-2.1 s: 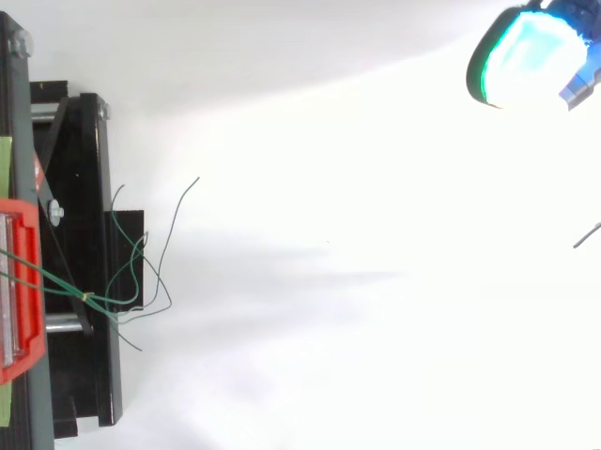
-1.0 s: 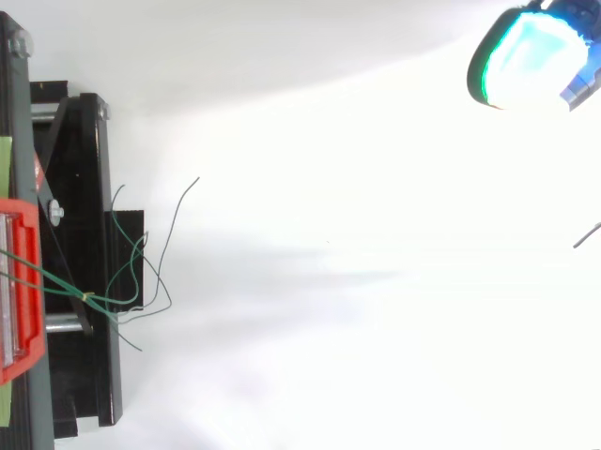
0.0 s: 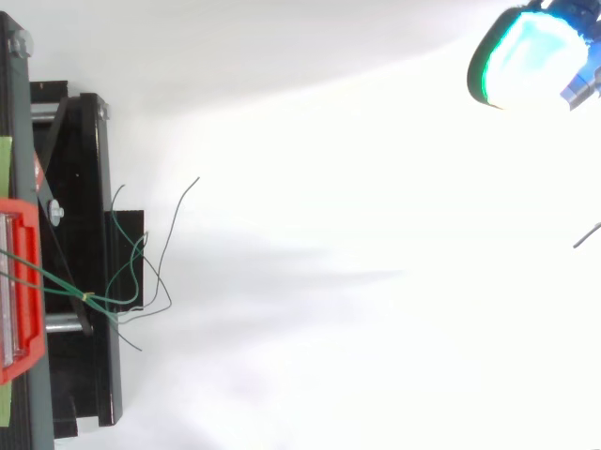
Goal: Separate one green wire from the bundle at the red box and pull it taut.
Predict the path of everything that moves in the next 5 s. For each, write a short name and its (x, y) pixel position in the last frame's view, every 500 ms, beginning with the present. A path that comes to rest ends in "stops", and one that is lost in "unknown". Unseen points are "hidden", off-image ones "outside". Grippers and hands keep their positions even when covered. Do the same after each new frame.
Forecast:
robot's hand: outside outside outside (559, 72) (482, 100) (325, 188) (287, 220) (254, 257) (207, 287) (189, 300) (170, 303)

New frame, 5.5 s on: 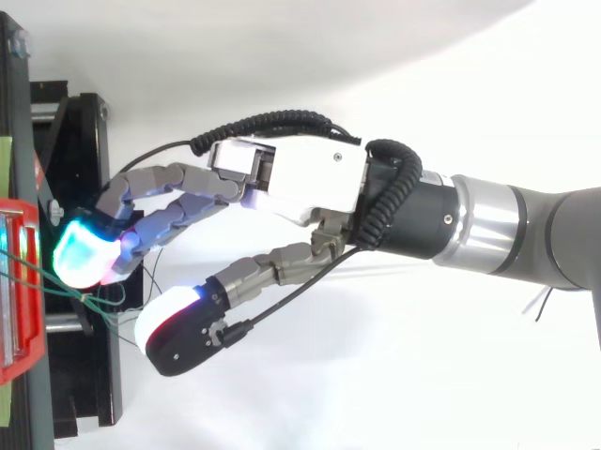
green wire with yellow tape: (118, 314) (123, 322) (127, 331) (129, 342) (129, 357) (130, 356) (132, 333) (134, 305) (134, 261) (134, 244) (132, 253)
green wire: (101, 301) (109, 308) (117, 315) (127, 326) (139, 344) (146, 346) (149, 326) (149, 301) (145, 257) (144, 237) (142, 242)
green wire: (116, 323) (120, 329) (124, 334) (126, 345) (125, 362) (125, 363) (129, 336) (131, 304) (128, 257) (127, 241) (122, 247)
robot's hand: (155, 300) (141, 309) (169, 321) (179, 347) (206, 392) (195, 394) (197, 375) (195, 352) (195, 315) (192, 285) (184, 288)

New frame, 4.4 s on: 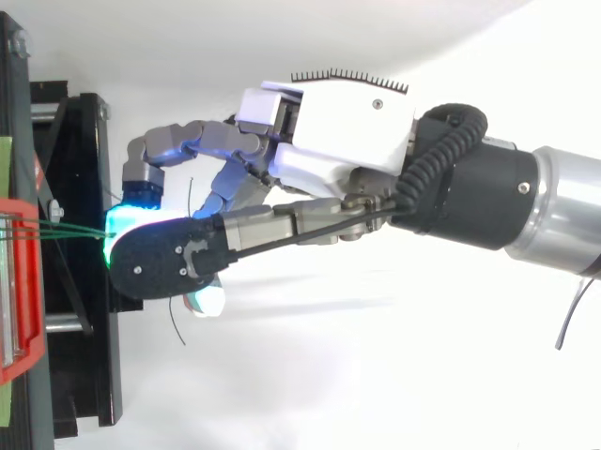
green wire with yellow tape: (134, 244) (133, 247) (127, 270) (123, 271) (126, 299) (123, 329) (113, 367) (106, 375) (100, 373) (95, 377) (100, 349)
green wire: (144, 237) (143, 236) (140, 256) (136, 244) (136, 242) (135, 240) (132, 240) (130, 241) (128, 242) (127, 245) (128, 248)
green wire: (128, 241) (125, 242) (114, 262) (111, 251) (112, 246) (111, 248) (110, 249) (109, 250) (110, 253) stops
robot's hand: (192, 290) (187, 281) (174, 320) (152, 299) (154, 296) (153, 295) (152, 294) (153, 295) (153, 292) (153, 299) (165, 298)

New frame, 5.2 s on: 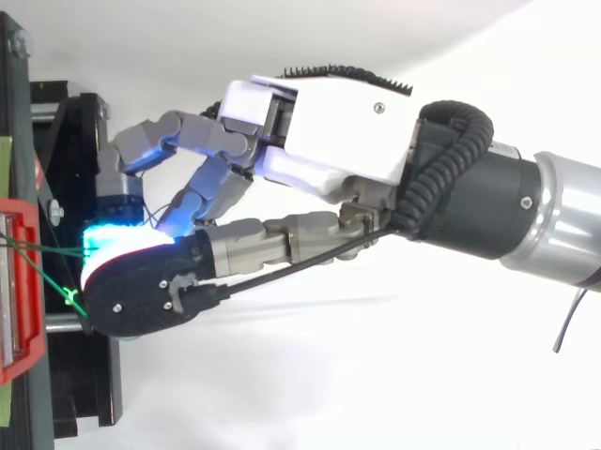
green wire with yellow tape: (103, 328) (94, 335) (85, 341) (77, 346) stops
green wire: (129, 248) (128, 246) (128, 244) (128, 242) (127, 243) (126, 244) (127, 241) (130, 235) (130, 227) (130, 218) (130, 216)
green wire: (113, 256) (112, 254) (111, 253) (110, 253) (107, 261) (104, 269) (105, 265) (109, 254) (107, 245) (105, 235) (103, 237)
robot's hand: (167, 296) (169, 300) (169, 295) (156, 285) (152, 286) (155, 290) (167, 289) (166, 285) (161, 276) (158, 265) (162, 267)

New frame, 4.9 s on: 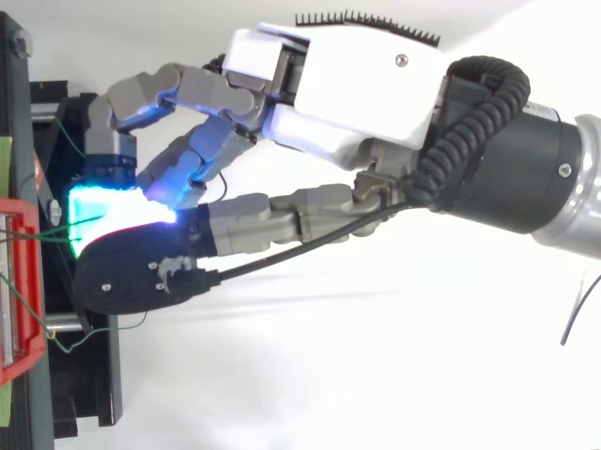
green wire: (130, 216) (130, 217) (130, 217) (135, 220) (139, 220) (141, 225) (139, 216) (143, 218) (147, 222) (150, 226) (150, 228)
green wire: (103, 237) (103, 237) (104, 235) (111, 238) (115, 239) (118, 243) (117, 235) (122, 258) (126, 279) (127, 290) (127, 292)
robot's hand: (161, 265) (169, 272) (163, 265) (188, 273) (184, 271) (191, 281) (188, 268) (197, 267) (204, 277) (214, 285) (205, 275)

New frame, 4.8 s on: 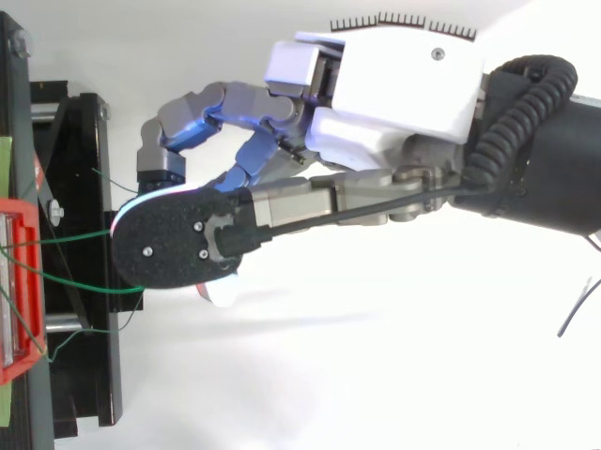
green wire: (150, 227) (150, 226) (148, 207) (148, 195) (146, 187) (142, 163) (137, 145) (131, 143) (130, 153) (131, 178) (139, 196)
green wire: (127, 291) (127, 287) (131, 262) (139, 238) (138, 224) (127, 228) (117, 217) (120, 212) (122, 215) (116, 216) (122, 227)
robot's hand: (204, 276) (206, 275) (205, 250) (217, 229) (219, 222) (195, 207) (191, 196) (189, 176) (188, 181) (191, 186) (196, 199)

